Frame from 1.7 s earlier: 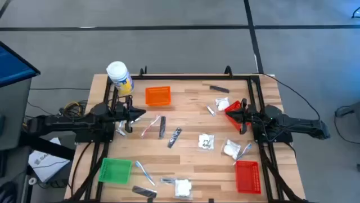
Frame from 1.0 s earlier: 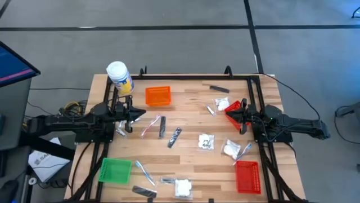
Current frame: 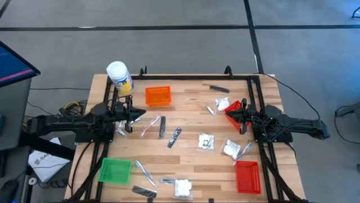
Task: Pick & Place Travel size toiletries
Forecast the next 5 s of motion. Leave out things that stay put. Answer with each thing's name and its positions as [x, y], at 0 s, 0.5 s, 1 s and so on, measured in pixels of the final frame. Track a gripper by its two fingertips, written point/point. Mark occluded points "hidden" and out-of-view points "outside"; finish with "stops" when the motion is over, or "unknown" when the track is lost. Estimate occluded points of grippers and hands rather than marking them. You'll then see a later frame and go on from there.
robot's left gripper: [146, 111]/[146, 111] [146, 111]/[146, 111] [146, 111]/[146, 111] [142, 107]/[142, 107] [122, 100]/[122, 100] [114, 99]/[114, 99] [115, 100]/[115, 100] [124, 100]/[124, 100] [131, 100]/[131, 100] [139, 101]/[139, 101] [151, 100]/[151, 100]
robot's right gripper: [226, 113]/[226, 113] [226, 113]/[226, 113] [226, 113]/[226, 113] [226, 113]/[226, 113] [226, 113]/[226, 113] [226, 113]/[226, 113] [226, 113]/[226, 113] [238, 102]/[238, 102] [240, 101]/[240, 101] [238, 95]/[238, 95] [240, 89]/[240, 89]

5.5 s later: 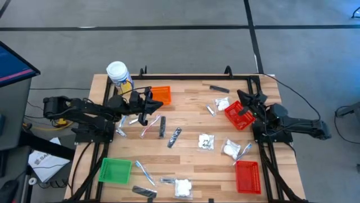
robot's left gripper: [163, 104]/[163, 104] [164, 104]/[164, 104] [165, 103]/[165, 103] [173, 106]/[173, 106] [172, 105]/[172, 105] [171, 108]/[171, 108] stops
robot's right gripper: [237, 90]/[237, 90] [230, 90]/[230, 90] [225, 86]/[225, 86] [217, 85]/[217, 85] [215, 87]/[215, 87] [214, 89]/[214, 89] [217, 87]/[217, 87] [217, 88]/[217, 88] [216, 91]/[216, 91] [203, 99]/[203, 99] [196, 115]/[196, 115]

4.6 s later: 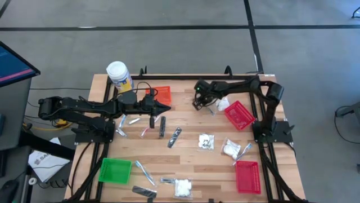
small toothpaste tube: [211, 111] [210, 115] [209, 118] hidden hidden hidden hidden hidden hidden hidden hidden
robot's left gripper: [171, 108]/[171, 108] [171, 112]/[171, 112] [171, 117]/[171, 117] [176, 117]/[176, 117] [185, 121]/[185, 122] [190, 124]/[190, 124] [191, 124]/[191, 124] [192, 126]/[192, 126] [191, 127]/[191, 127] stops
robot's right gripper: [201, 102]/[201, 102] [195, 118]/[195, 118] [192, 129]/[192, 129] [194, 137]/[194, 137] [199, 130]/[199, 130] [201, 120]/[201, 120] stops

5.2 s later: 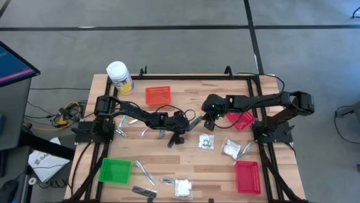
black comb in clear wrapper: [195, 123] [194, 128] [190, 134] [186, 141] [184, 145] stops
robot's left gripper: [188, 129]/[188, 129] [185, 134]/[185, 134] [178, 144]/[178, 144] [176, 145]/[176, 145] [180, 145]/[180, 145] [184, 146]/[184, 146] [183, 141]/[183, 141] [184, 140]/[184, 140] [184, 140]/[184, 140] [185, 139]/[185, 139] [186, 133]/[186, 133]
robot's right gripper: [202, 119]/[202, 119] [202, 119]/[202, 119] [202, 119]/[202, 119] [201, 119]/[201, 119] [191, 131]/[191, 131] [189, 147]/[189, 147] [182, 151]/[182, 151] [188, 148]/[188, 148] [188, 145]/[188, 145] stops

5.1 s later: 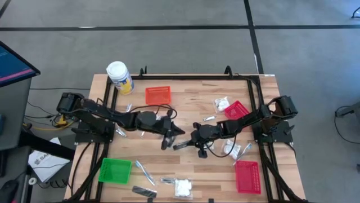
robot's left gripper: [185, 133]/[185, 133] [184, 134]/[184, 134] [184, 133]/[184, 133] [184, 133]/[184, 133] [185, 133]/[185, 133] [185, 132]/[185, 133] [186, 132]/[186, 132] [181, 139]/[181, 139] [185, 143]/[185, 143] [183, 141]/[183, 141] [181, 143]/[181, 143]

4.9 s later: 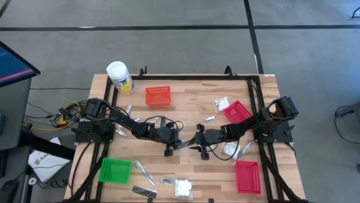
robot's left gripper: [181, 142]/[181, 142] [180, 143]/[180, 143] [179, 141]/[179, 141] [179, 142]/[179, 142] [179, 142]/[179, 142] [179, 142]/[179, 142] [179, 142]/[179, 142] [179, 143]/[179, 143] [174, 129]/[174, 129] [169, 128]/[169, 128] [170, 133]/[170, 133]
robot's right gripper: [189, 149]/[189, 143] [189, 149]/[188, 144] [186, 149]/[185, 143] [187, 146]/[186, 139] [188, 140]/[188, 134] [186, 142]/[186, 137] [180, 144]/[179, 138] [182, 143]/[182, 141] [185, 137]/[185, 136] [208, 123]/[208, 123] [233, 115]/[233, 115]

